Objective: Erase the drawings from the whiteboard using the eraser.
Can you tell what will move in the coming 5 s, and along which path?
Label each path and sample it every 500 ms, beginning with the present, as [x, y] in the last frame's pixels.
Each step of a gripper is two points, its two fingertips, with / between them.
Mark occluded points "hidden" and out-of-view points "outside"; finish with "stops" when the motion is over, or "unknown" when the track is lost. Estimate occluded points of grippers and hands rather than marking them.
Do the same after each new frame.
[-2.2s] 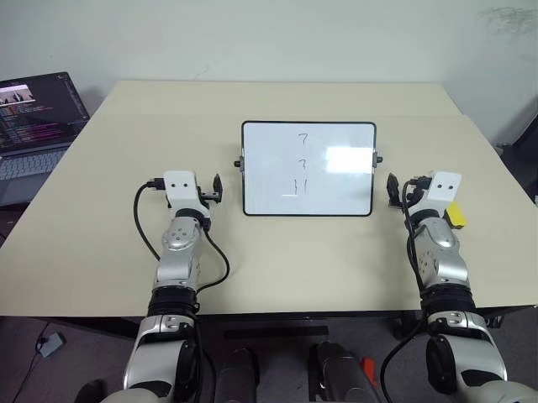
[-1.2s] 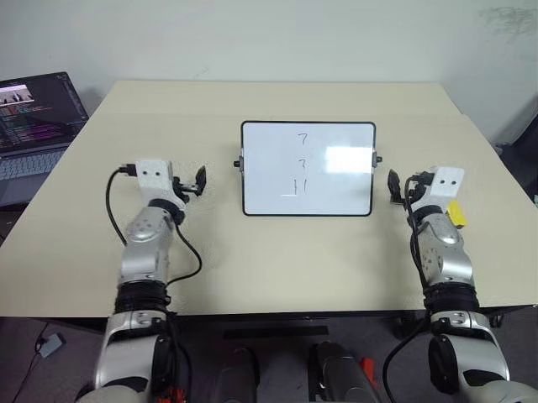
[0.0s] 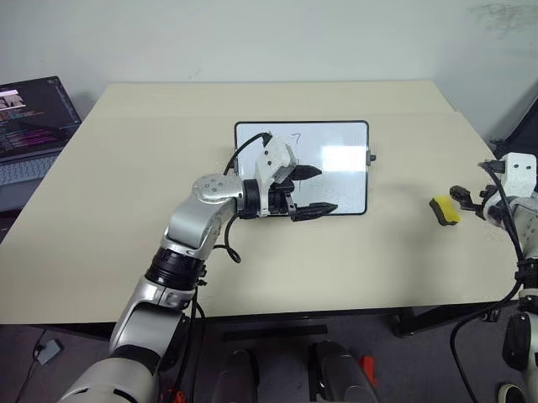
yellow and black eraser: [445, 211] [445, 211] [445, 211] [446, 211] [447, 209] [444, 193] [427, 161] [360, 137] [312, 123] [298, 127] [297, 126]
left gripper: [323, 172]/[339, 206] [318, 175]/[334, 207] [317, 175]/[333, 208] [316, 174]/[332, 207] [313, 173]/[330, 206] [294, 164]/[313, 195] [255, 141]/[278, 172] [234, 144]/[258, 174] [217, 147]/[244, 175] [212, 149]/[241, 175] [223, 148]/[252, 173]
right gripper: [451, 190]/[478, 165] [439, 192]/[472, 165] [433, 198]/[467, 171] [434, 204]/[460, 184] [441, 205]/[456, 197] [440, 190]/[454, 182] [422, 160]/[436, 152] [351, 140]/[365, 128] [302, 129]/[316, 114] [291, 133]/[303, 118] [290, 133]/[302, 118]

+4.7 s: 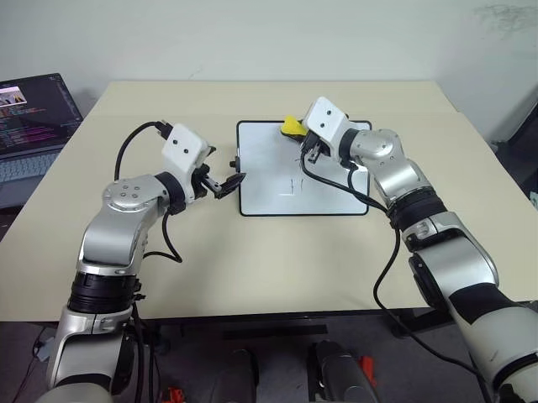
yellow and black eraser: [298, 130] [296, 123] [312, 123] [313, 125] [313, 124] [312, 123] [309, 125] [309, 127] [303, 135] [302, 140] [314, 131]
left gripper: [217, 149]/[246, 174] [227, 148]/[256, 173] [230, 151]/[259, 175] [230, 148]/[259, 172] [225, 148]/[255, 172] [224, 143]/[255, 166] [226, 143]/[257, 167] [230, 147]/[260, 170] stops
right gripper: [291, 137]/[303, 122] [290, 130]/[302, 115] [308, 131]/[317, 115] [309, 133]/[318, 118] [309, 132]/[318, 116] [308, 132]/[317, 116] [306, 134]/[315, 118] [305, 135]/[314, 119] [300, 143]/[307, 127] [299, 149]/[306, 132] [309, 139]/[317, 123]

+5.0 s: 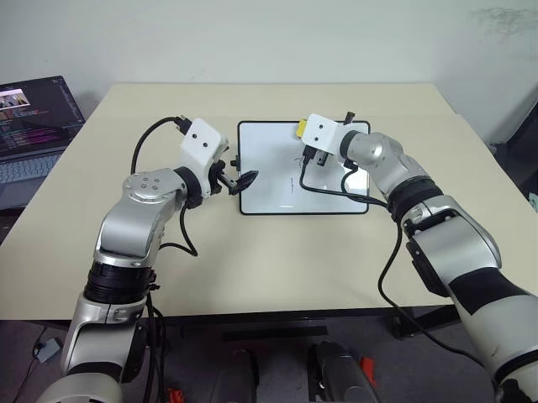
yellow and black eraser: [314, 131] [314, 129] [326, 127] [337, 125] [340, 142] [343, 149] [350, 152] [353, 163] [356, 174] [354, 171] [350, 167]
left gripper: [230, 148]/[259, 171] [230, 148]/[259, 171] [230, 147]/[260, 171] [231, 147]/[260, 171] [229, 149]/[258, 174] [227, 152]/[256, 176] [226, 156]/[254, 181] [225, 164]/[251, 190] [224, 172]/[248, 198] stops
right gripper: [309, 139]/[317, 123] [310, 138]/[318, 121] [319, 135]/[330, 119] [328, 132]/[341, 117] [332, 148]/[344, 133] [336, 156]/[347, 140] [343, 160]/[353, 143] [347, 170]/[356, 154] [351, 181]/[359, 165] [348, 177]/[357, 162] [344, 173]/[354, 158]

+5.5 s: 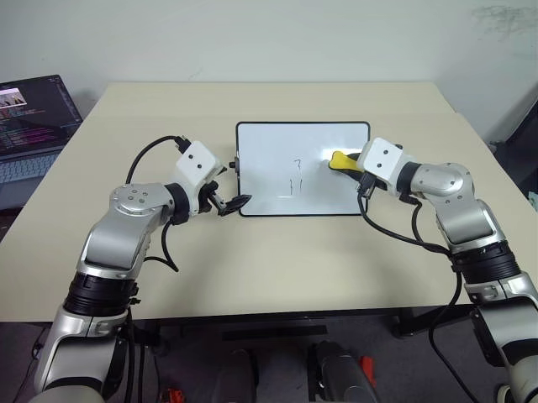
yellow and black eraser: [347, 164] [347, 164] [347, 160] [330, 145] [313, 145] [310, 155] [312, 157] [325, 141] [350, 146] [355, 167] [357, 179]
left gripper: [228, 169]/[252, 196] [228, 167]/[253, 194] [231, 162]/[256, 190] [233, 163]/[257, 190] [234, 166]/[258, 194] [234, 166]/[258, 195] [234, 166]/[258, 195] [233, 167]/[257, 195] [230, 172]/[254, 199] [226, 183]/[248, 210] [223, 187]/[243, 217]
right gripper: [340, 170]/[351, 154] [340, 170]/[351, 154] [339, 166]/[349, 150] [324, 152]/[333, 137] [309, 153]/[315, 136] [307, 164]/[311, 147] [310, 165]/[313, 149] [321, 149]/[326, 132] [346, 154]/[352, 138] [352, 175]/[357, 159] [355, 187]/[359, 170]

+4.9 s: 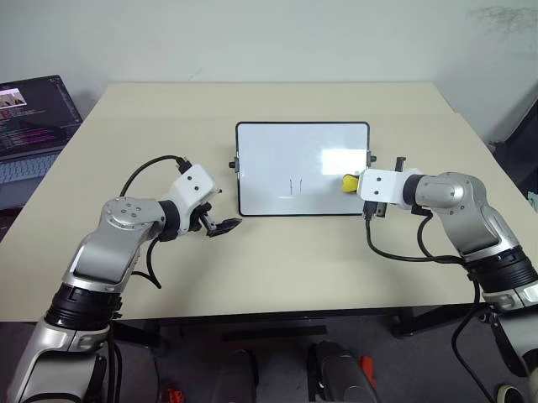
yellow and black eraser: [360, 184] [351, 166] [348, 158] [347, 153] [334, 155] [317, 165] [313, 189] [309, 187] [305, 170] hidden hidden
left gripper: [223, 191]/[243, 219] [225, 186]/[245, 215] [225, 179]/[247, 208] [224, 174]/[247, 203] [223, 176]/[247, 204] [223, 186]/[245, 212] [225, 191]/[246, 217] [226, 190]/[248, 217] stops
right gripper: [357, 192]/[361, 175] [346, 173]/[353, 157] [344, 165]/[351, 149] [342, 160]/[350, 144] [330, 163]/[337, 147] [314, 173]/[320, 157] [311, 196]/[314, 181] [308, 195]/[310, 179] [303, 183]/[305, 167] [302, 198]/[302, 182] [299, 188]/[301, 172]

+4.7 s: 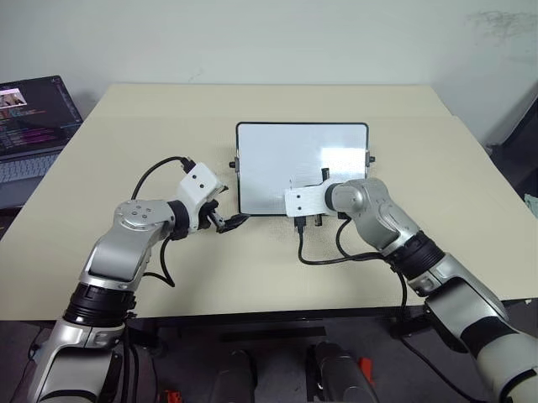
yellow and black eraser: hidden hidden hidden hidden hidden hidden [344, 169] [395, 196] [446, 222] [453, 227] [454, 227]
left gripper: [230, 188]/[250, 215] [230, 187]/[251, 214] [230, 187]/[252, 214] [231, 186]/[253, 213] [232, 186]/[254, 213] [231, 186]/[253, 213] [239, 188]/[259, 215] [273, 195]/[290, 225] [307, 202]/[321, 235] [296, 191]/[313, 222] [282, 176]/[302, 205]
right gripper: [301, 204]/[301, 188] [297, 177]/[300, 161] [296, 195]/[297, 179] [299, 178]/[301, 161] [307, 164]/[311, 147] [309, 183]/[312, 167] [339, 175]/[348, 160] [388, 197]/[401, 186] [438, 219]/[453, 211] [435, 208]/[452, 193] [421, 190]/[443, 167]

